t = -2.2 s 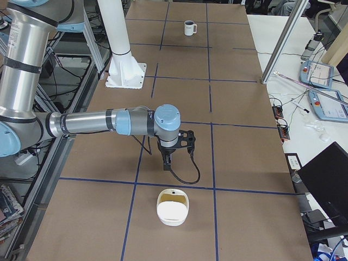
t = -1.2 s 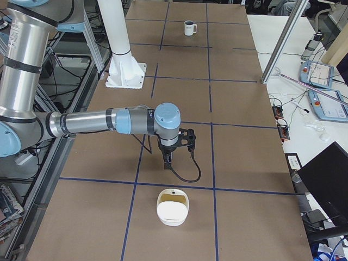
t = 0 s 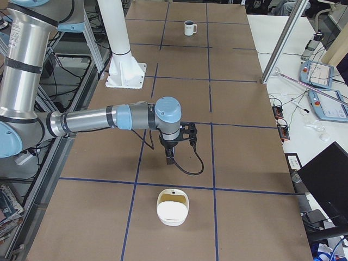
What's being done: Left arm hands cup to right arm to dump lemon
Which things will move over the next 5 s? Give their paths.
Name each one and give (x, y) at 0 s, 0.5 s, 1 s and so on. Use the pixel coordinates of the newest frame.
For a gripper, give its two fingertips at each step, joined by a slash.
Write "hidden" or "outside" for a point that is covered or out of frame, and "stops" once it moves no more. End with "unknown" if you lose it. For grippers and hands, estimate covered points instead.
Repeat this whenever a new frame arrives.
white mug: (190, 28) (190, 28) (190, 28) (190, 28) (190, 28) (191, 29) (194, 33) (198, 38) (202, 45) (205, 52) (204, 54)
robot's left gripper: outside outside/(193, 4) (193, 11)/(192, 15) (190, 18)/(190, 22) (189, 22)/(188, 27) (189, 25)/(189, 26) (196, 24)/(196, 25) (194, 36)/(195, 36) (198, 46)/(199, 46) (202, 48)/(202, 48) (200, 50)/(201, 50)
robot's right gripper: (170, 143)/(170, 161) (170, 139)/(171, 158) (171, 136)/(172, 155) (171, 136)/(173, 154) (172, 135)/(173, 153) (176, 129)/(179, 146) (191, 108)/(198, 123) (205, 80)/(212, 91) (202, 65)/(207, 73) (190, 56)/(195, 64) (184, 54)/(189, 62)

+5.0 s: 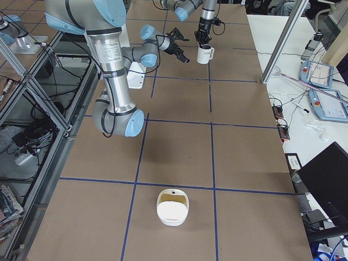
white mug: (204, 54) (201, 56) (198, 57) (194, 58) (192, 59) (190, 59) (188, 59) (188, 61) (190, 69) (192, 78) (194, 88)
robot's left gripper: (201, 50)/(201, 50) (196, 50)/(197, 50) (192, 52)/(192, 53) (190, 53)/(190, 53) (188, 53)/(189, 53) (185, 54)/(185, 55) (184, 54)/(185, 54) (182, 51)/(186, 53) (183, 40)/(192, 44) stops
robot's right gripper: (184, 54)/(189, 62) (185, 55)/(191, 62) (186, 55)/(191, 62) (185, 56)/(191, 63) (186, 57)/(191, 64) (186, 57)/(191, 64) (186, 58)/(191, 64) (186, 59)/(191, 65) (186, 66)/(190, 72) (184, 78)/(188, 88) (191, 85)/(195, 96)

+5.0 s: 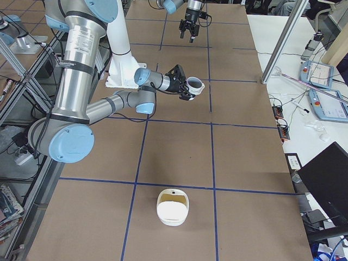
white mug: (194, 87) (196, 102) (196, 118) (189, 141) (181, 164) (178, 169) (177, 171) (177, 173) (177, 174) (178, 175) (181, 170)
robot's left gripper: (183, 39)/(191, 43) (183, 40)/(191, 44) (184, 40)/(192, 44) (184, 39)/(193, 43) (186, 38)/(194, 41) (186, 38)/(195, 41) (186, 38)/(195, 41) (188, 37)/(197, 40) (189, 36)/(198, 39) stops
robot's right gripper: (190, 85)/(195, 96) (191, 96)/(195, 109) (193, 114)/(194, 130) (190, 138)/(186, 155) (184, 157)/(178, 170) (185, 165)/(177, 171) (182, 170)/(174, 170) (185, 177)/(177, 173) (181, 179)/(174, 171) (184, 179)/(176, 168) (185, 174)/(177, 164)

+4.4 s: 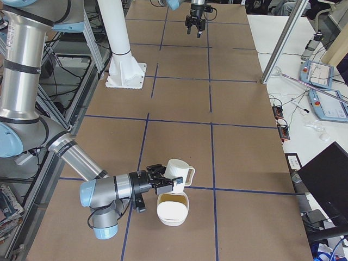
white mug: (177, 176) (181, 171) (185, 166) (205, 147) (223, 126) (230, 110) (227, 89) (213, 67) (206, 63) (200, 59) (193, 56)
robot's left gripper: (190, 35)/(199, 38) (191, 35)/(200, 38) (190, 34)/(199, 37) (190, 33)/(199, 36) (190, 33)/(199, 35) (192, 32)/(201, 34) (193, 31)/(201, 33) (195, 32)/(203, 34) (192, 34)/(200, 37) (191, 40)/(197, 44) (189, 44)/(194, 48)
robot's right gripper: (183, 179)/(176, 168) (184, 176)/(177, 165) (190, 166)/(181, 160) (213, 145)/(202, 146) (231, 119)/(221, 129) (229, 102)/(227, 117) (225, 84)/(229, 96) (210, 64)/(214, 73) (197, 60)/(201, 66) (193, 57)/(197, 62) (192, 55)/(196, 60)

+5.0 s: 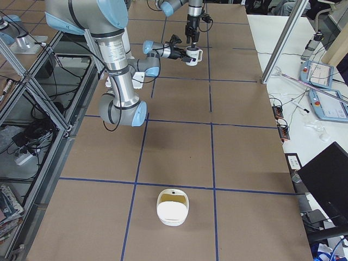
white mug: (193, 56) (192, 55) (191, 54) (191, 53) (192, 48) (192, 38) (191, 30) (189, 28) stops
robot's left gripper: (189, 44)/(194, 48) (188, 46)/(192, 50) (189, 48)/(191, 50) (189, 48)/(189, 48) (190, 42)/(190, 42) (191, 29)/(191, 29) (189, 24)/(189, 24) (190, 18)/(190, 19) (190, 19)/(190, 19) (187, 20)/(187, 20) (189, 22)/(189, 22)
robot's right gripper: (192, 55)/(196, 60) (191, 54)/(195, 59) (190, 54)/(194, 59) (187, 54)/(192, 60) (185, 59)/(190, 64) (187, 57)/(192, 63) (195, 59)/(201, 66) (211, 71)/(220, 79) (219, 83)/(227, 96) (216, 98)/(222, 112) (215, 98)/(221, 113)

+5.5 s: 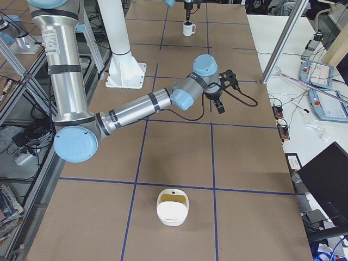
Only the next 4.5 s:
robot's left gripper: (188, 24)/(188, 25) (190, 19)/(188, 22) (194, 5)/(194, 8) outside outside outside outside stops
robot's right gripper: (214, 97)/(221, 111) (210, 102)/(216, 117) (195, 124)/(199, 140) (181, 145)/(185, 163) (171, 156)/(173, 175) (169, 160)/(170, 179) (167, 160)/(166, 179) (168, 159)/(166, 178) (168, 159)/(166, 177) (164, 156)/(163, 175)

